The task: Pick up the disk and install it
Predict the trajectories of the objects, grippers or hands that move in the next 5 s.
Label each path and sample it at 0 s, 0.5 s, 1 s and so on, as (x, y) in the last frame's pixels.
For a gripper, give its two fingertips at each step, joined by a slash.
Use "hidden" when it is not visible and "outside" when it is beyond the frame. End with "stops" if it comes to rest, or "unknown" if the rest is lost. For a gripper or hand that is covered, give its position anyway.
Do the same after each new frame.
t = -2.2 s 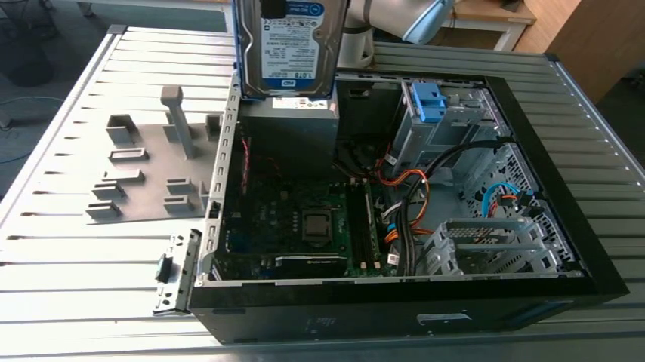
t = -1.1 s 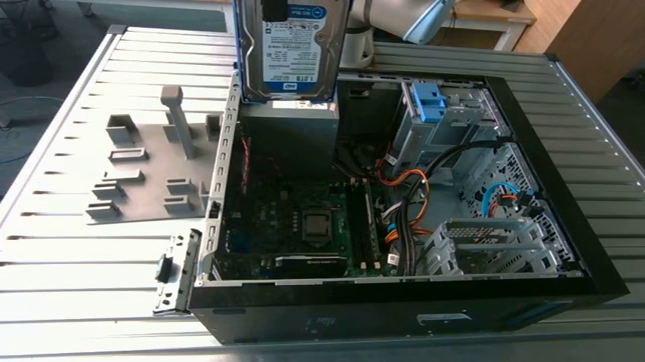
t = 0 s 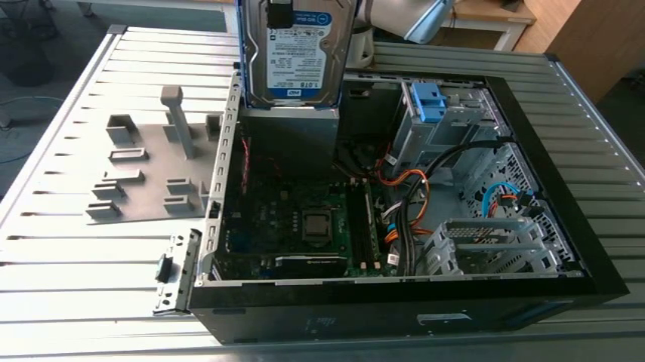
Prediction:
hard disk in blue caddy: (296, 41) (298, 43) (300, 45) (302, 46) (303, 48) (304, 50) (305, 52) (306, 54) (307, 56) stops
gripper: (277, 9)/(279, 25) (281, 12)/(282, 27) (283, 14)/(284, 29) (284, 15)/(286, 31) (285, 17)/(287, 33) (286, 19)/(288, 35) (287, 21)/(289, 37) (287, 23)/(289, 39) (288, 25)/(290, 42) stops

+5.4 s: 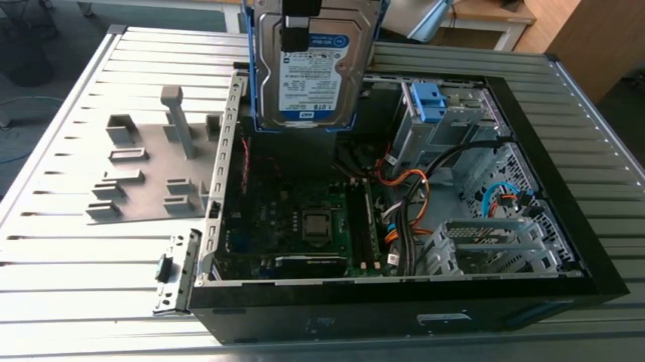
hard disk in blue caddy: (310, 60) (311, 62) (312, 64) (313, 66) (315, 68) (316, 70) (317, 72) (317, 74) (319, 77) (321, 79) (322, 81)
gripper: (291, 30)/(293, 48) (292, 33)/(294, 50) (292, 35)/(295, 53) (293, 37)/(295, 56) (294, 39)/(296, 58) (294, 41)/(297, 60) (295, 43)/(298, 62) (296, 46)/(299, 65) (297, 48)/(300, 67) stops

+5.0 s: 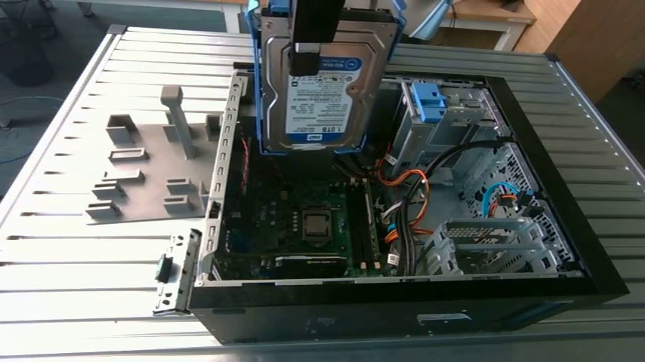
hard disk in blue caddy: (322, 81) (323, 84) (325, 86) (326, 87) (332, 90) (337, 93) (342, 96) (346, 99) (349, 101) (351, 104) (354, 107)
gripper: (299, 52)/(302, 72) (301, 54)/(304, 74) (302, 56)/(305, 76) (303, 59)/(306, 80) (308, 63)/(312, 84) (314, 67)/(318, 88) (318, 70)/(322, 92) (321, 73)/(326, 95) (324, 76)/(329, 98) (327, 79)/(332, 102) (329, 82)/(334, 105)

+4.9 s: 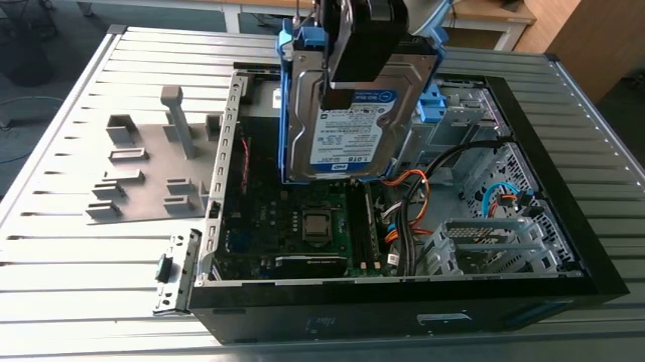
hard disk in blue caddy: (354, 107) (356, 109) (358, 112) (359, 114) (361, 117) (363, 120) (365, 123) (367, 126) (369, 129) (371, 132) (374, 135)
gripper: (328, 81)/(333, 104) (330, 84)/(335, 107) (331, 87)/(337, 111) (333, 90)/(338, 114) (334, 93)/(340, 117) (336, 96)/(342, 121) (338, 99)/(343, 124) (339, 102)/(345, 127) (341, 105)/(347, 131) (343, 108)/(349, 135) (345, 111)/(352, 138)

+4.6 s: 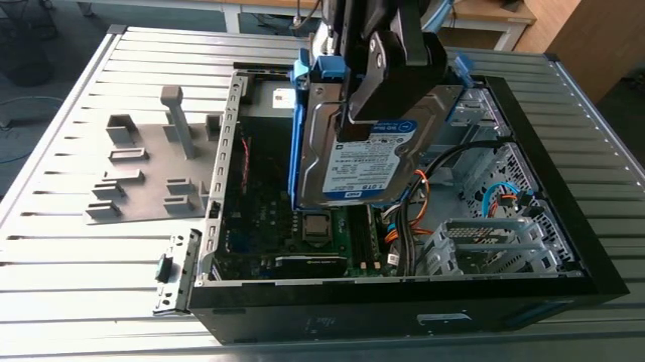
hard disk in blue caddy: (372, 133) (374, 136) (376, 139) (378, 142) (381, 145) (393, 149) (405, 151) (407, 153) (414, 156) (423, 159) (432, 163)
gripper: (344, 109)/(350, 135) (345, 112)/(352, 139) (347, 115)/(354, 143) (349, 119)/(356, 147) (352, 122)/(359, 151) (363, 126)/(371, 155) (376, 129)/(384, 158) (375, 132)/(382, 161) (384, 133)/(390, 161) (395, 135)/(402, 163) (402, 139)/(410, 168)

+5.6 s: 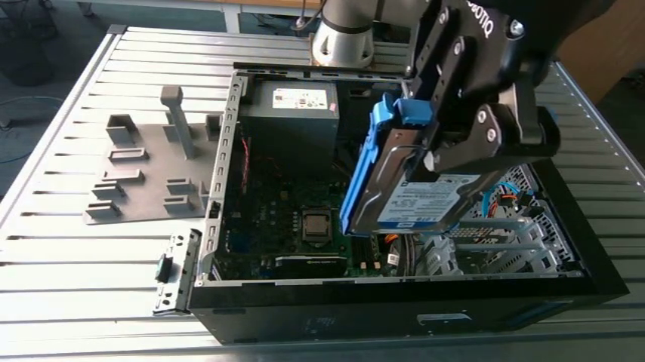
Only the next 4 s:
hard disk in blue caddy: (442, 167) (450, 172) (458, 177) (466, 181) (473, 185) (480, 190) (486, 194) (493, 199) (500, 204)
gripper: (411, 145)/(418, 175) (417, 150)/(425, 181) (423, 155)/(431, 186) (429, 160)/(438, 191) (436, 164)/(445, 197) (442, 169)/(452, 202) (449, 174)/(459, 207) (456, 179)/(467, 213) (463, 184)/(475, 218)

